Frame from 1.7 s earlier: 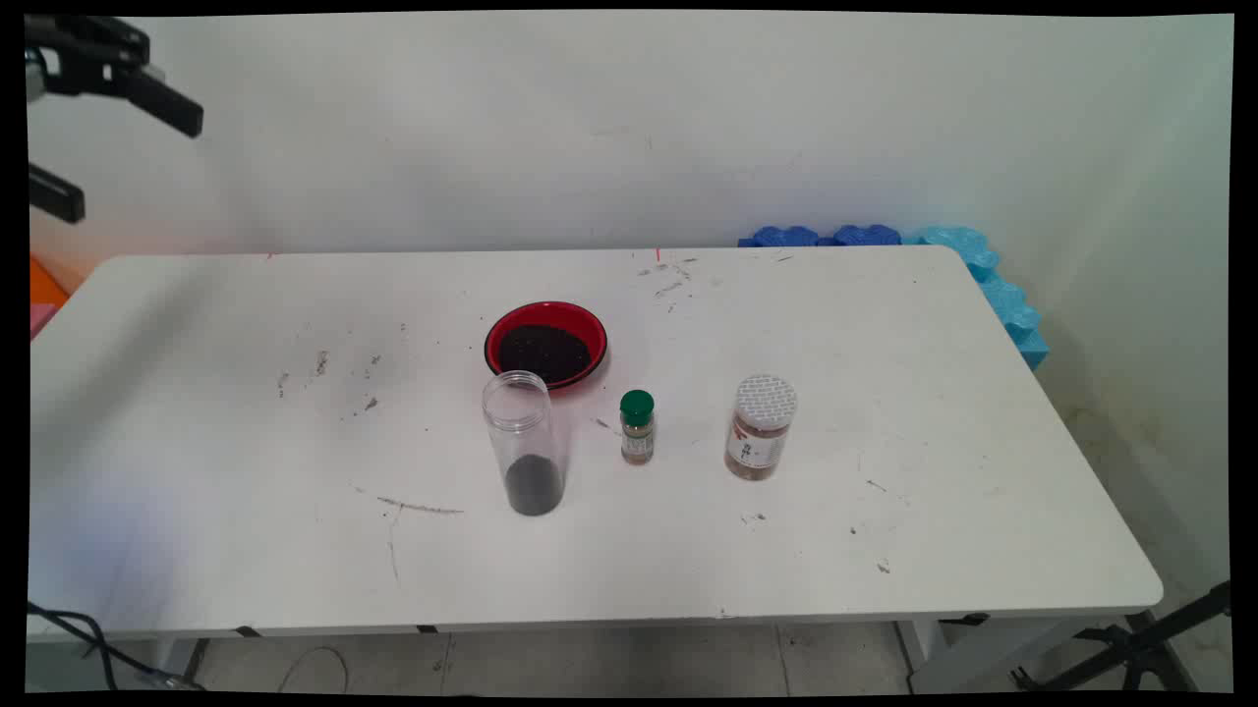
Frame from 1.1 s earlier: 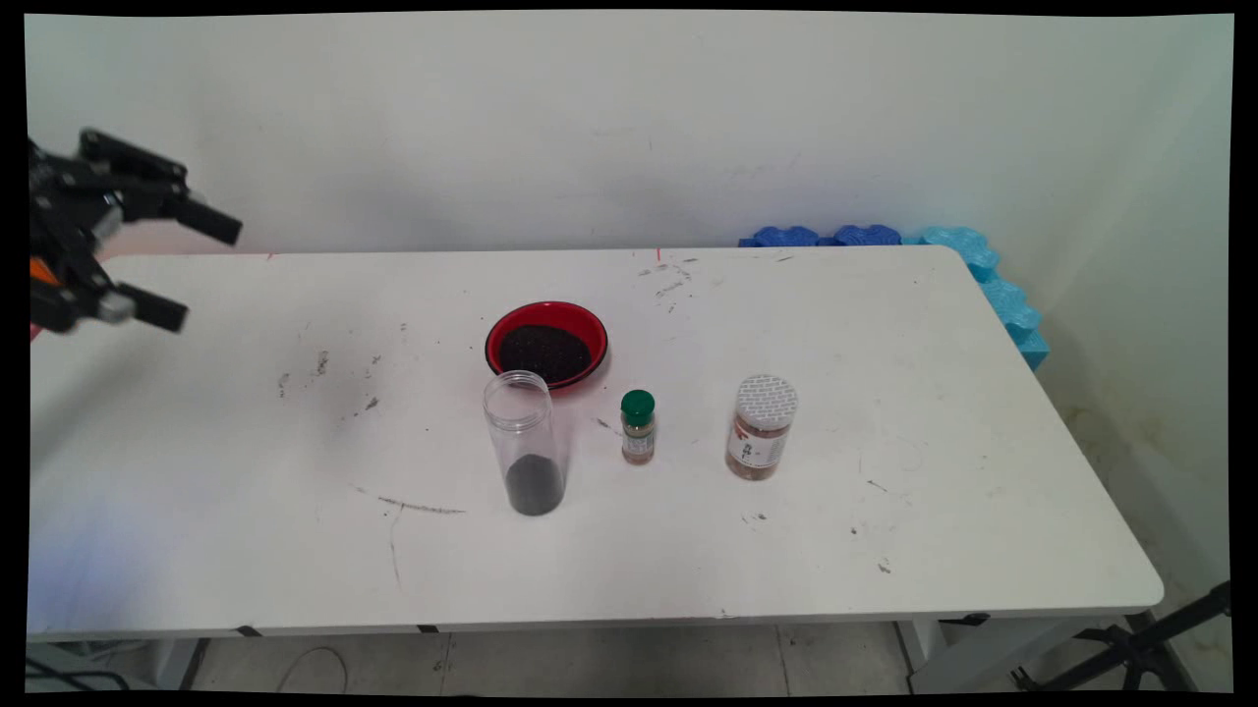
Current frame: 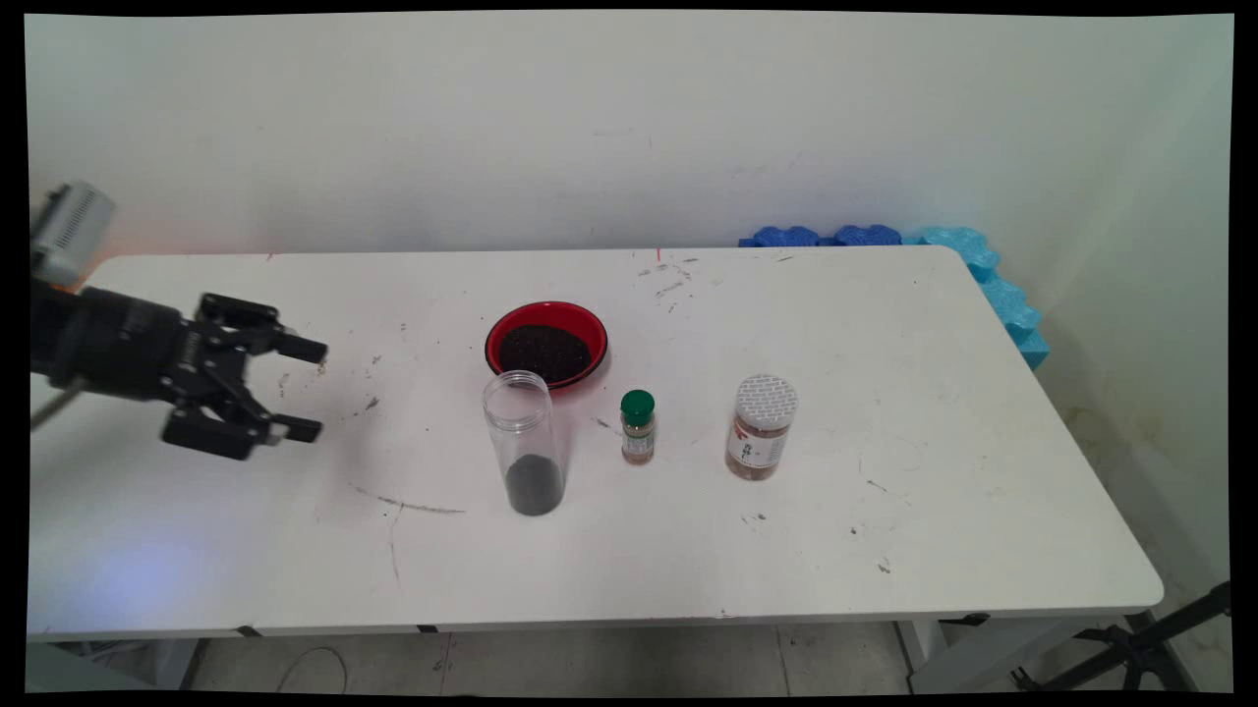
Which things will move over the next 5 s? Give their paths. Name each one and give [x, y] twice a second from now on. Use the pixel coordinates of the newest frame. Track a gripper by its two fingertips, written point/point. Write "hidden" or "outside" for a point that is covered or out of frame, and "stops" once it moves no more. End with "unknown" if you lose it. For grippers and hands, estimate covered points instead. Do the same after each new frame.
clear plastic jar: [525, 444] [525, 444] [525, 444] [525, 444] [525, 444] [525, 444] [523, 441] [515, 422] [500, 381] [492, 332] [493, 283]
black two-finger gripper: [324, 355]/[318, 432] [377, 372]/[374, 447] [430, 388]/[430, 463] [482, 403]/[484, 477] [515, 403]/[517, 477] [531, 408]/[535, 474] [535, 410]/[540, 465] [526, 394]/[534, 445] [509, 352]/[516, 403] [503, 303]/[506, 351] [509, 257]/[509, 300]

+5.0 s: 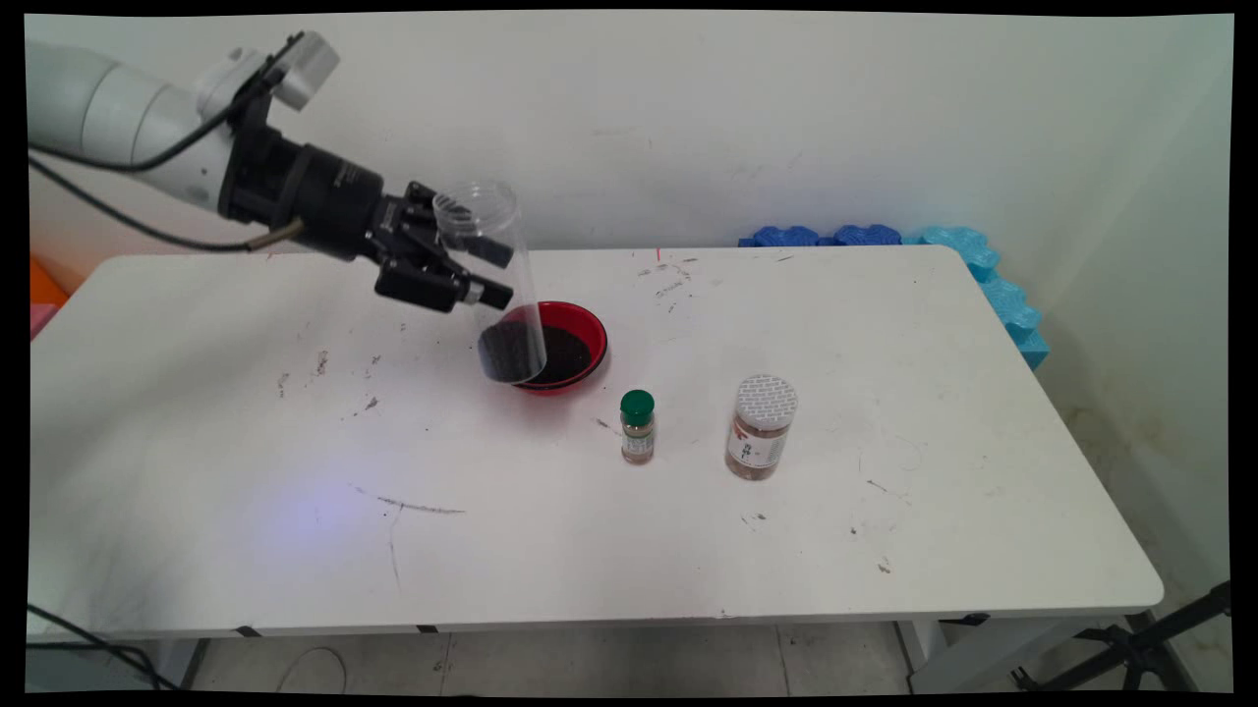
clear plastic jar: [493, 283] [504, 256] [511, 240] [512, 248] [516, 258] [523, 260] [531, 263] [540, 260] [550, 261] [556, 260] [560, 258]
black two-finger gripper: [509, 257]/[509, 300] [517, 232]/[519, 269] [522, 217]/[526, 248] [524, 227]/[529, 250] [525, 242]/[534, 253] [525, 252]/[541, 246] [525, 262]/[548, 239] [528, 265]/[557, 230] [535, 268]/[563, 222] [538, 272]/[565, 219] [540, 277]/[566, 218]

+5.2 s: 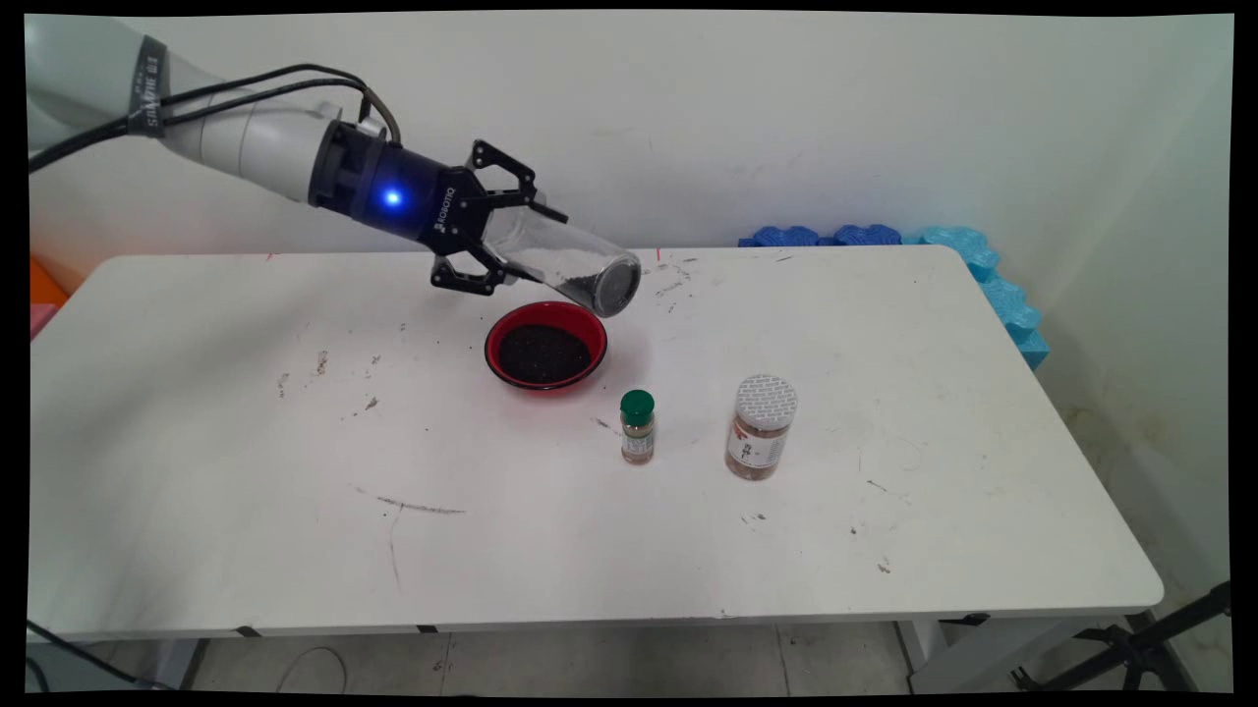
clear plastic jar: [562, 257] [575, 259] [586, 259] [597, 259] [601, 261] [605, 263] [607, 261] [608, 251] [610, 241] [612, 236] [617, 229]
black two-finger gripper: [541, 279]/[566, 218] [555, 284]/[575, 220] [568, 287]/[583, 223] [581, 290]/[590, 226] [586, 292]/[593, 230] [591, 294]/[597, 235] [593, 293]/[599, 236] [596, 288]/[600, 232] [600, 282]/[602, 226] [603, 277]/[604, 223] [609, 268]/[607, 215]

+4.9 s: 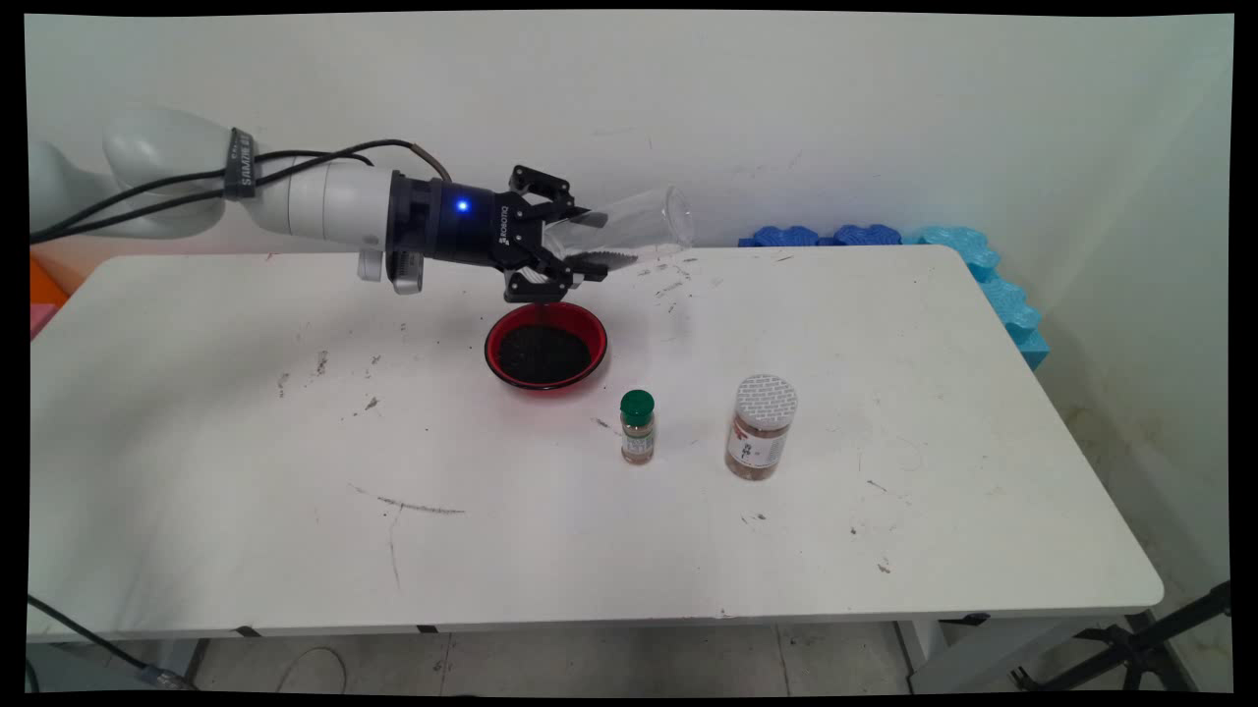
clear plastic jar: [615, 232] [620, 220] [626, 205] [630, 190] [632, 178] [630, 172] [624, 178] [618, 189] [605, 197] [586, 194] [561, 183]
black two-finger gripper: [607, 271]/[605, 218] [614, 260]/[610, 208] [620, 245]/[616, 193] [623, 235]/[619, 181] [625, 226]/[621, 170] [622, 220]/[618, 163] [616, 222]/[615, 162] [608, 228]/[611, 163] [590, 224]/[603, 161] [569, 205]/[589, 149] [551, 179]/[571, 138]

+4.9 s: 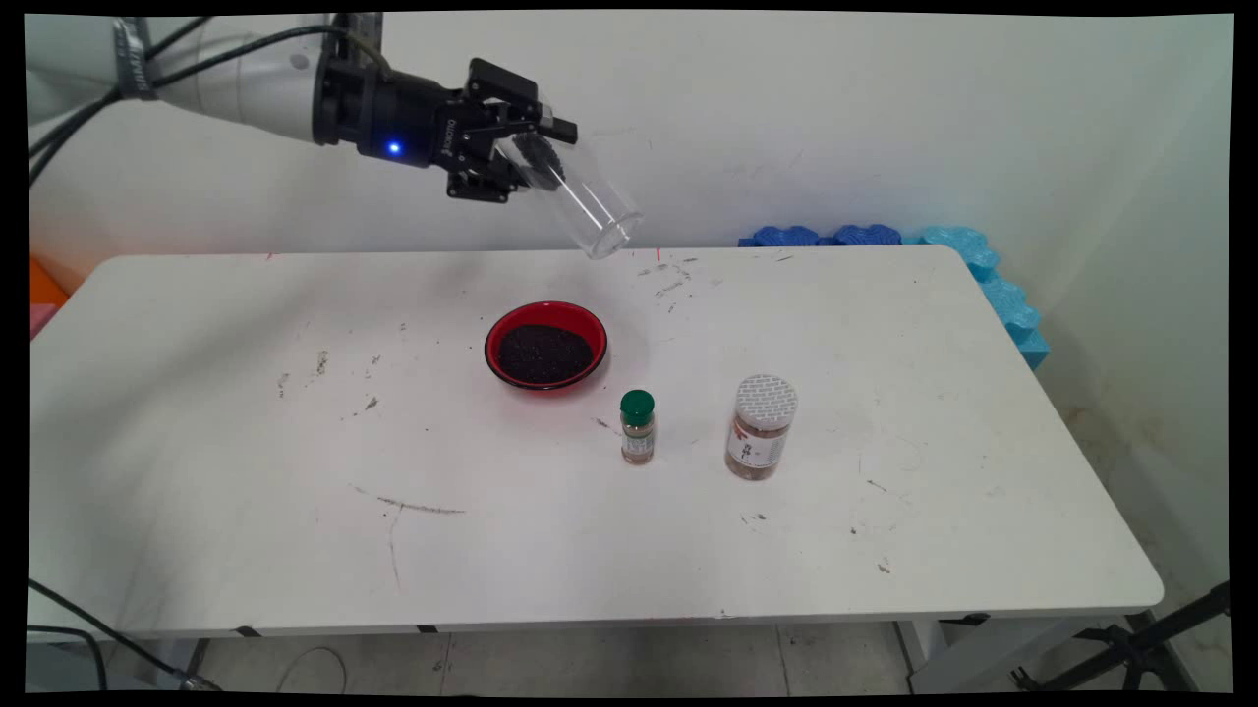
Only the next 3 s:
clear plastic jar: [568, 185] [542, 180] [517, 182] [506, 221] [497, 300] [507, 360] [519, 396]
black two-finger gripper: [554, 181]/[576, 134] [543, 173]/[557, 151] [531, 171]/[539, 173] [516, 202]/[526, 225] [507, 278]/[515, 318] [515, 333]/[524, 377] [530, 366]/[539, 412]

